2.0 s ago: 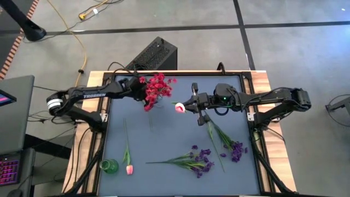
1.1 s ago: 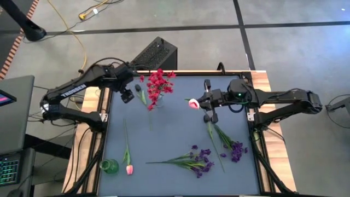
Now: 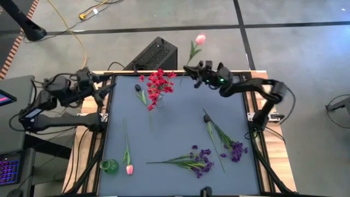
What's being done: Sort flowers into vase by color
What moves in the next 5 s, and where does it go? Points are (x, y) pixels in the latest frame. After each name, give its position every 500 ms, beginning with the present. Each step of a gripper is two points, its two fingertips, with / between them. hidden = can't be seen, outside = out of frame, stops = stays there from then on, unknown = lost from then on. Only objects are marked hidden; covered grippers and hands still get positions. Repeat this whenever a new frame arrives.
pink tulip: (191, 56) (173, 53) (166, 61) (163, 67) (163, 67) (164, 64) (164, 64) (160, 69) (159, 72) (157, 74) (158, 71)
robot's left gripper: (112, 76)/(116, 84) (112, 80)/(116, 88) (112, 81)/(116, 89) stops
robot's right gripper: (184, 67)/(184, 66) (166, 66)/(166, 66) (159, 74)/(159, 74) (158, 76)/(158, 76) (158, 76)/(158, 76) (158, 73)/(158, 72) (158, 73)/(158, 73) (156, 76)/(156, 76) stops

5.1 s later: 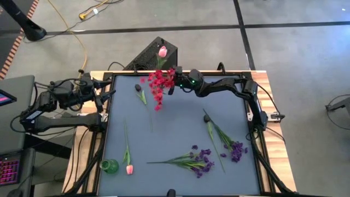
pink tulip: (159, 70) (169, 57) (173, 52) (179, 53) (186, 71) (188, 99) (183, 123) (173, 136) (160, 140) (148, 144) (148, 143)
robot's left gripper: (112, 83)/(116, 91) (112, 83)/(116, 91) (112, 84)/(116, 92) (113, 87)/(116, 95) (121, 96)/(121, 106) (131, 106)/(129, 116) (138, 121)/(134, 130) (145, 134)/(141, 143) (154, 141)/(150, 151) (156, 141)/(153, 151) (156, 144)/(156, 145)
robot's right gripper: (156, 76)/(157, 76) (162, 66)/(162, 66) (165, 61)/(165, 60) (167, 63)/(167, 62) (180, 78)/(180, 77) (183, 116)/(182, 115) (182, 134)/(182, 134) (165, 143)/(165, 142) (151, 146)/(151, 146) stops

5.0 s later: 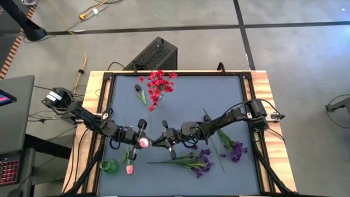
pink tulip: (148, 143) (147, 140) (138, 113) (129, 86) (133, 78) (138, 71) (141, 65) (143, 69) (144, 73) (146, 77) (153, 82)
robot's left gripper: (156, 144)/(156, 145) (155, 143)/(155, 143) (145, 118)/(145, 118) (136, 90)/(136, 90) (137, 77)/(137, 77) (145, 74)/(145, 74) (148, 74)/(148, 74) (149, 77)/(149, 77) (149, 77)/(149, 77) (150, 81)/(150, 81) (155, 88)/(155, 88)
robot's right gripper: (151, 146)/(151, 145) (153, 148)/(151, 142) (165, 141)/(165, 131) (178, 129)/(179, 121) (181, 125)/(182, 116) stops

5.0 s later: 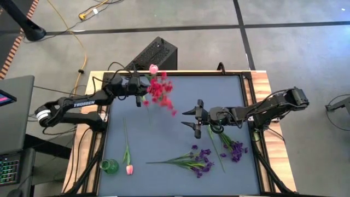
pink tulip: (153, 82) (154, 82) (157, 83) (160, 84) (160, 85) (160, 85) (160, 85) (159, 84) (158, 84) (155, 82) (155, 82)
red flower bunch: (160, 92) (160, 91) (162, 90) (167, 88) (167, 88) (167, 88) (165, 88) (162, 87) (159, 87) stops
robot's left gripper: (155, 88)/(155, 88) (156, 87)/(156, 87) (158, 90)/(158, 90) (161, 91)/(161, 91) (161, 93)/(161, 93) (161, 92)/(161, 92) (159, 91)/(159, 91) (158, 90)/(158, 92) (156, 87)/(157, 91) (152, 88)/(152, 93) (150, 92)/(150, 97)

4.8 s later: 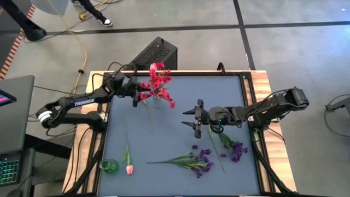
robot's left gripper: (151, 90)/(151, 95) (148, 95)/(148, 100) (148, 108)/(148, 113) (148, 120)/(148, 126) (150, 130)/(149, 137) (147, 142)/(144, 149) stops
robot's right gripper: (181, 122)/(183, 114) (181, 122)/(183, 114) (183, 121)/(184, 113) (194, 129)/(195, 121) (205, 137)/(209, 130) (211, 144)/(215, 138) (215, 138)/(221, 132) (215, 133)/(220, 127) (215, 131)/(220, 126) (217, 128)/(219, 125) (214, 109)/(215, 108)

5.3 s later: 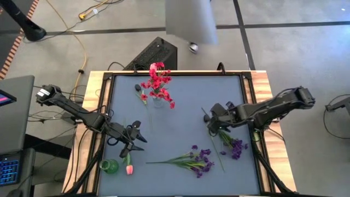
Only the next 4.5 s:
purple flower bunch: (227, 138) (227, 138) (227, 138) (223, 124) (217, 108) (206, 106) (193, 116) (176, 123) stops
robot's left gripper: (147, 143)/(144, 150) (147, 143)/(144, 150) (147, 143)/(144, 150) (146, 143)/(144, 150) (146, 143)/(144, 150) (145, 146)/(143, 152) (147, 142)/(146, 147) (156, 142)/(156, 148) (160, 135)/(160, 141) (161, 134)/(161, 139)
robot's right gripper: (213, 116)/(214, 115) (215, 128)/(221, 122) (216, 131)/(222, 124) (216, 121)/(216, 121) (208, 95)/(208, 95) (194, 106)/(194, 105) (180, 128)/(180, 128) (167, 133)/(166, 133) stops

